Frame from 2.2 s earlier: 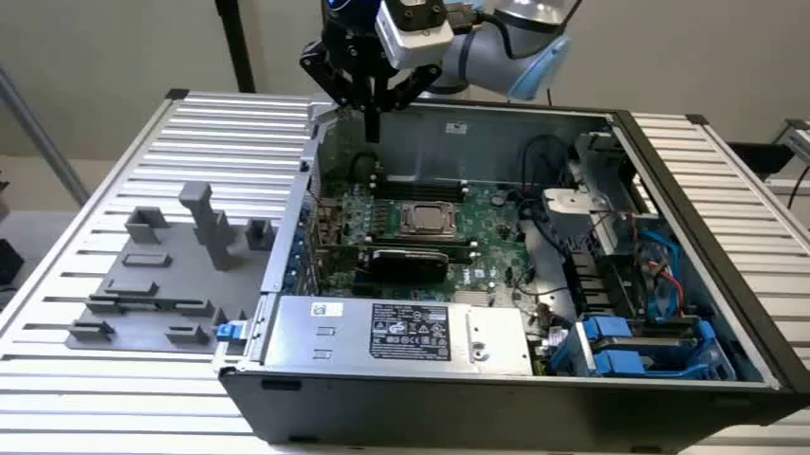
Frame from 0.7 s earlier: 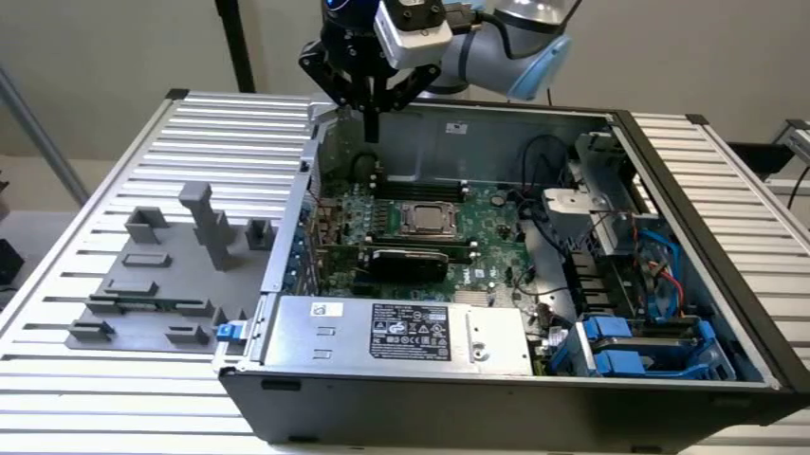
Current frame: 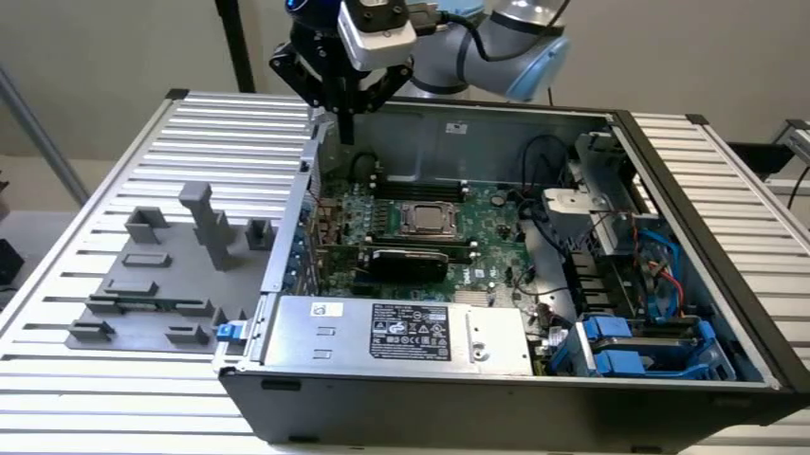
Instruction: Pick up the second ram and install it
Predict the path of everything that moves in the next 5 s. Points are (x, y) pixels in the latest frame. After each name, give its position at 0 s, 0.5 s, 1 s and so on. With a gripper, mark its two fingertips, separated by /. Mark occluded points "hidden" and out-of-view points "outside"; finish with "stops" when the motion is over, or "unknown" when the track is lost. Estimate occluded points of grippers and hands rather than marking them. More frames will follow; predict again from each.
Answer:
gripper: (348, 140)/(347, 140) (325, 142)/(325, 142) (303, 144)/(302, 144) (280, 147)/(279, 146) (257, 150)/(257, 150) (234, 155)/(233, 155) (211, 160)/(210, 160) (188, 165)/(187, 165) (165, 171)/(164, 171) (144, 178)/(143, 178) (126, 186)/(125, 186)

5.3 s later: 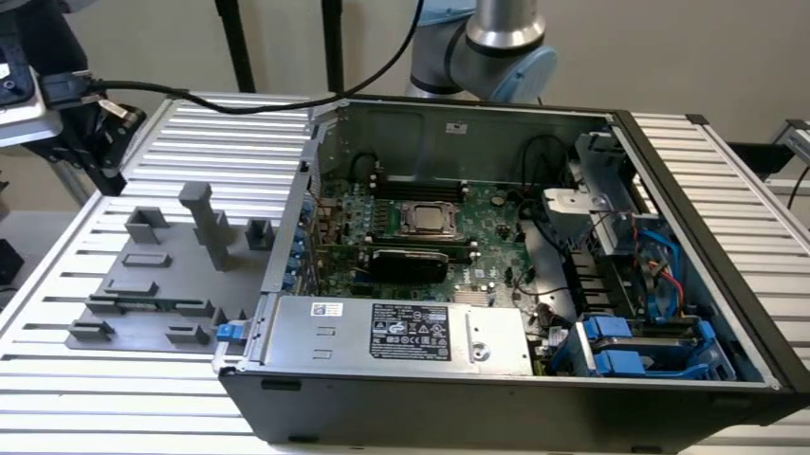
gripper: (116, 191)/(115, 191) (102, 199)/(102, 199) (100, 201)/(100, 201) (100, 202)/(100, 202) (100, 202)/(100, 202) (100, 202)/(100, 202) (101, 204)/(101, 204) (102, 206)/(101, 206) (102, 208)/(101, 208) stops

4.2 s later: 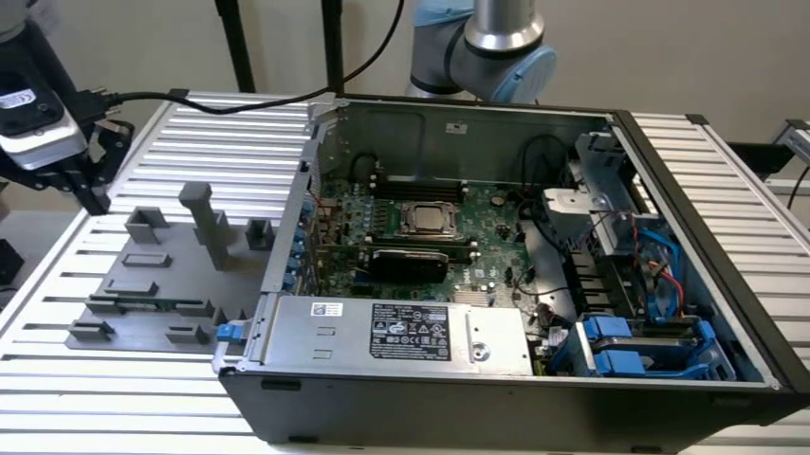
gripper: (102, 209)/(102, 209) (103, 212)/(102, 212) (103, 214)/(103, 214) (104, 217)/(103, 217) (105, 219)/(104, 220) (106, 222)/(105, 223) (107, 225)/(106, 226) (108, 228)/(107, 229) (109, 232)/(108, 232) stops

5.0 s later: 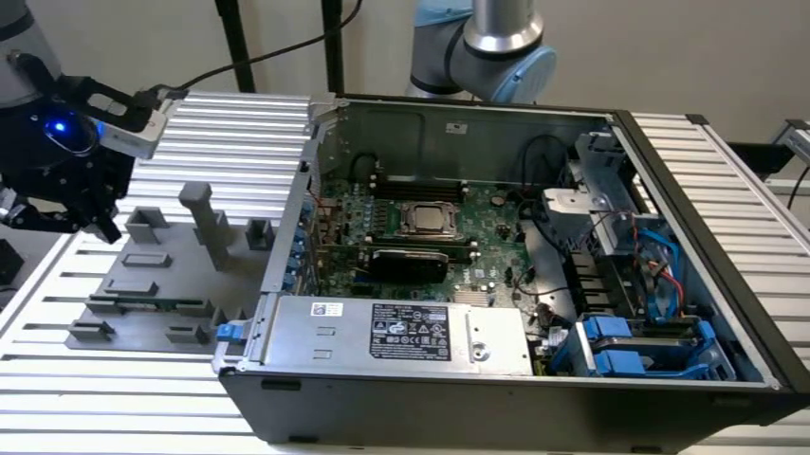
gripper: (111, 238)/(110, 238) (112, 240)/(111, 241) (112, 243)/(112, 244) (113, 246)/(113, 246) (115, 248)/(115, 248) (117, 251)/(117, 251) (119, 257)/(119, 257) (127, 262)/(126, 263) (131, 267)/(131, 267) (133, 271)/(132, 272) (139, 271)/(132, 285)

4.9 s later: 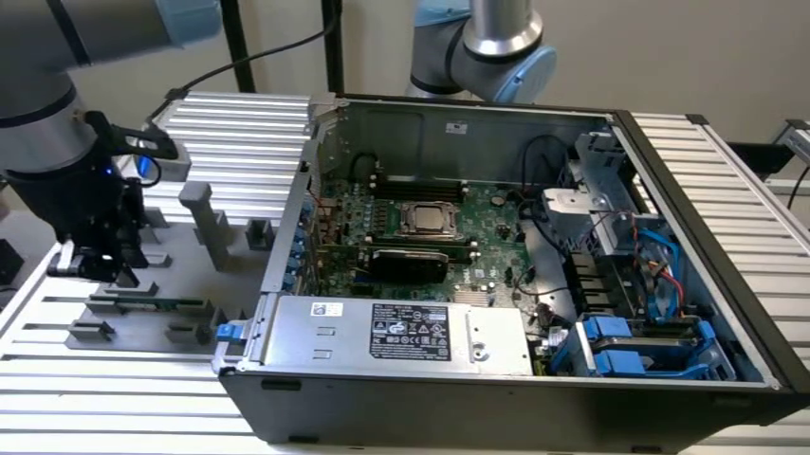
gripper: (138, 270)/(131, 284) (143, 273)/(133, 292) (146, 279)/(137, 298) (151, 285)/(142, 304) (155, 289)/(146, 308) (157, 293)/(149, 312) stops

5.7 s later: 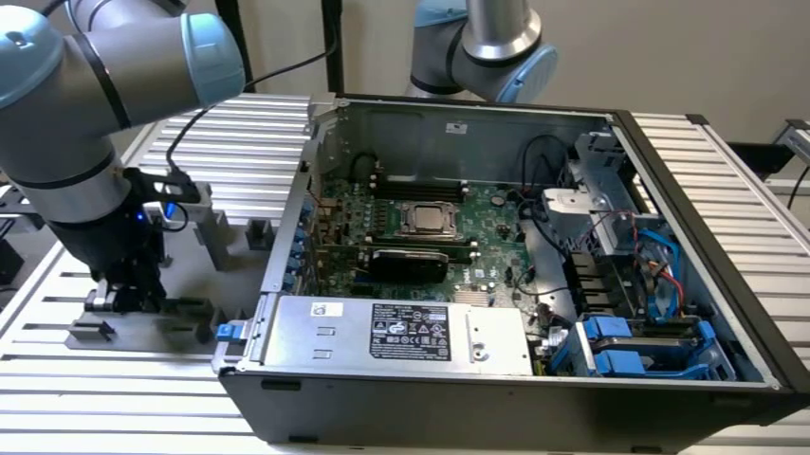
green RAM stick: (146, 303) (146, 303) (146, 303) (146, 303) (147, 302) (147, 302) (146, 302) (146, 301) (140, 294) (134, 284) (127, 273)
gripper: (157, 298)/(152, 310) (157, 299)/(152, 310) (156, 301)/(154, 307) (156, 303)/(155, 305) (156, 303)/(155, 305) (156, 303)/(155, 305) (156, 303)/(155, 305) (154, 301)/(153, 303) (150, 294)/(149, 297) (142, 283)/(141, 286) (134, 272)/(133, 274)

